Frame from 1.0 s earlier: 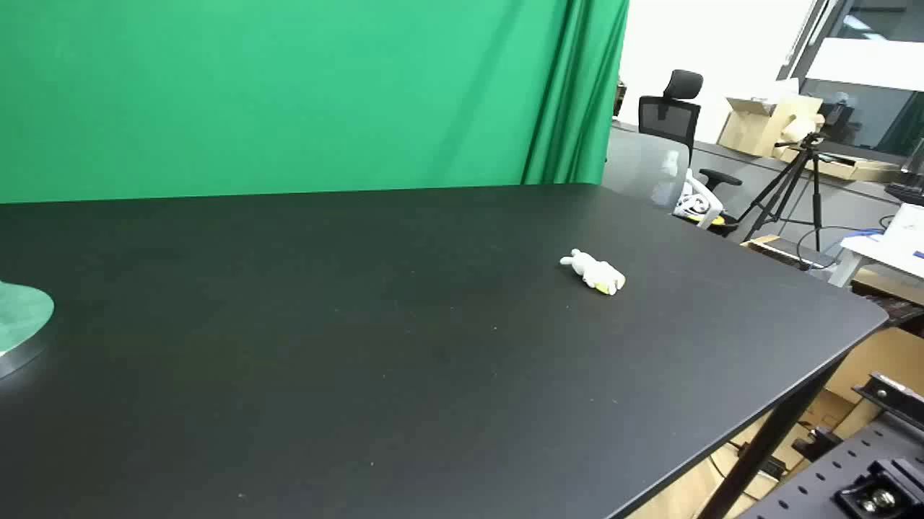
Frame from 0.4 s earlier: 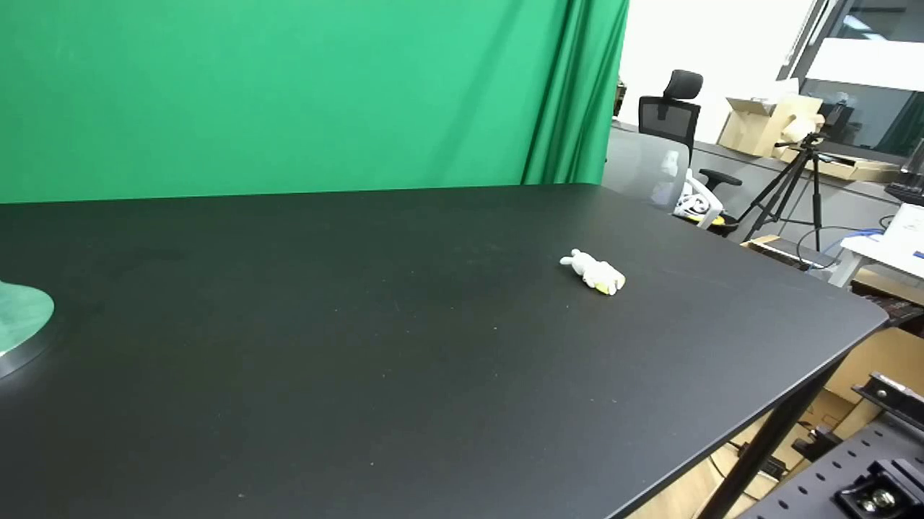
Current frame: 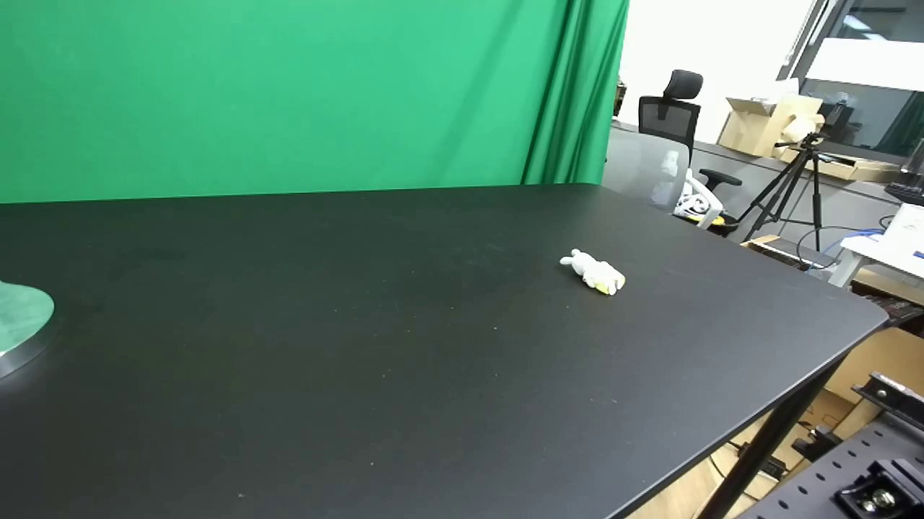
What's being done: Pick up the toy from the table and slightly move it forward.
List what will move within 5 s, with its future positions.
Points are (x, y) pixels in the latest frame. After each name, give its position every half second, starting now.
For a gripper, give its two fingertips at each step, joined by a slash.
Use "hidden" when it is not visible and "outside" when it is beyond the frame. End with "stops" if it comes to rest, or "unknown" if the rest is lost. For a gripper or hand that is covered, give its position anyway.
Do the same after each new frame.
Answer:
small white plush toy: (595, 272) (595, 272) (595, 272) (595, 272) (595, 272) (595, 272) (595, 272) (595, 272) (595, 272) (590, 271) (571, 250)
black robot gripper: outside (634, 6)/(709, 21) (651, 104)/(705, 105) (653, 138)/(702, 136) (655, 172)/(699, 166) (625, 205)/(660, 194) (601, 245)/(634, 235) (585, 256)/(619, 243) (576, 267)/(603, 254) (569, 268)/(590, 258) (552, 247)/(570, 237)

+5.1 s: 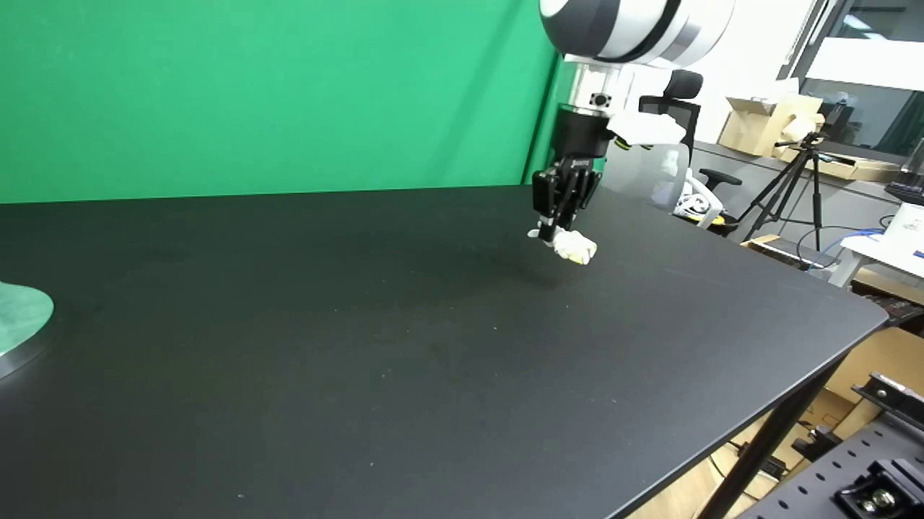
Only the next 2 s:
small white plush toy: (564, 242) (514, 235) (493, 253) (482, 261) (482, 261)
black robot gripper: (546, 239)/(563, 229) (494, 233)/(513, 222) (473, 251)/(492, 240) (451, 242)/(483, 232) (433, 196)/(473, 186)

